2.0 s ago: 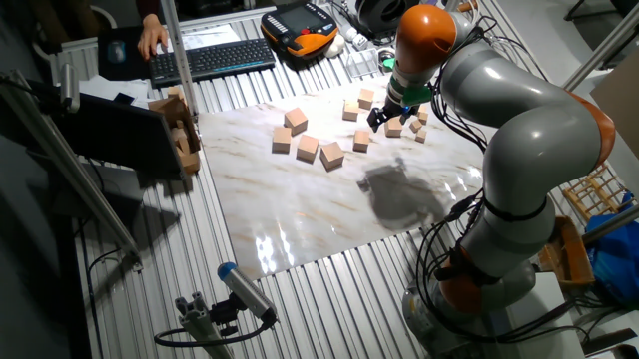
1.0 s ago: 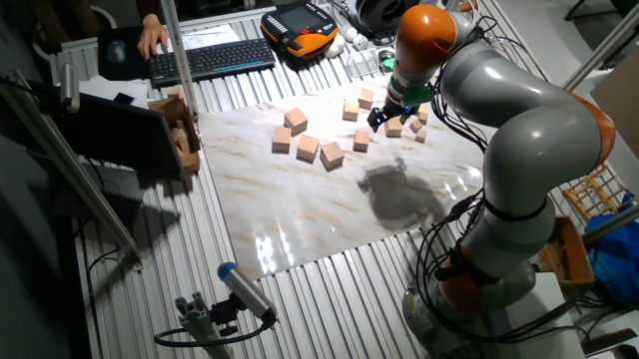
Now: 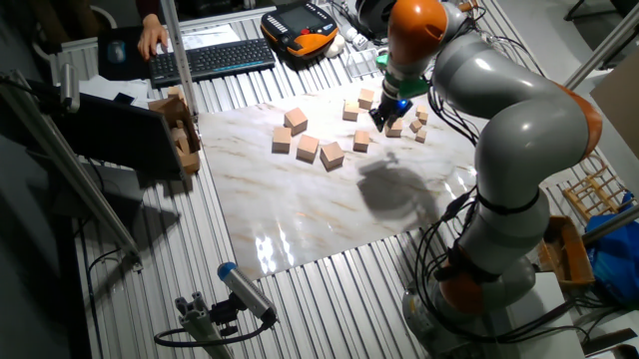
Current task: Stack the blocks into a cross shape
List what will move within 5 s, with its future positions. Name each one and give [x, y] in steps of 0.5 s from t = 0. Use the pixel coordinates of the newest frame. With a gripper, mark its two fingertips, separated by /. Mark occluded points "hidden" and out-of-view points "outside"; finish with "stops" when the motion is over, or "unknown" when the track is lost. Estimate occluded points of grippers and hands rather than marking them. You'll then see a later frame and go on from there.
gripper: [378, 130]/[387, 127] [369, 133]/[369, 133] [357, 141]/[357, 141] [353, 143]/[353, 143] [352, 145]/[352, 145] [348, 146]/[348, 146] [345, 149]/[345, 149] stops

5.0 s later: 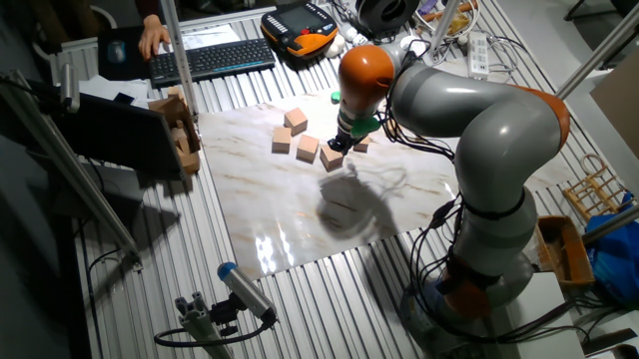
gripper: [343, 153]/[343, 153] [343, 153]/[343, 153] [342, 152]/[342, 152] [336, 151]/[336, 151] [333, 150]/[333, 150] [332, 150]/[332, 150] [332, 150]/[332, 150] [332, 150]/[332, 150] [332, 150]/[332, 150] [330, 150]/[332, 149] [325, 151]/[338, 146]

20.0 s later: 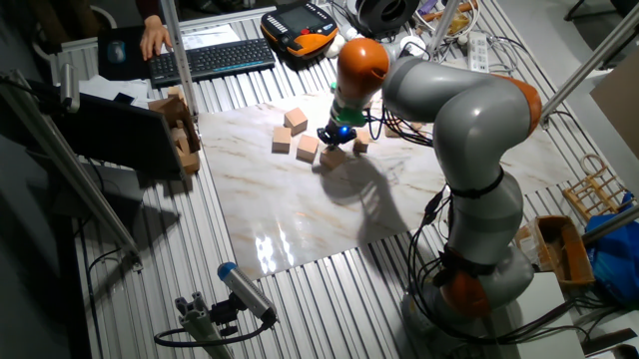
gripper: [330, 149]/[330, 149] [318, 145]/[318, 145] [309, 146]/[309, 146] [302, 146]/[302, 146] [299, 146]/[299, 146] [299, 146]/[299, 146] [299, 147]/[299, 147] [291, 142]/[291, 142] [284, 139]/[284, 139] [280, 138]/[287, 139] [274, 136]/[291, 139]

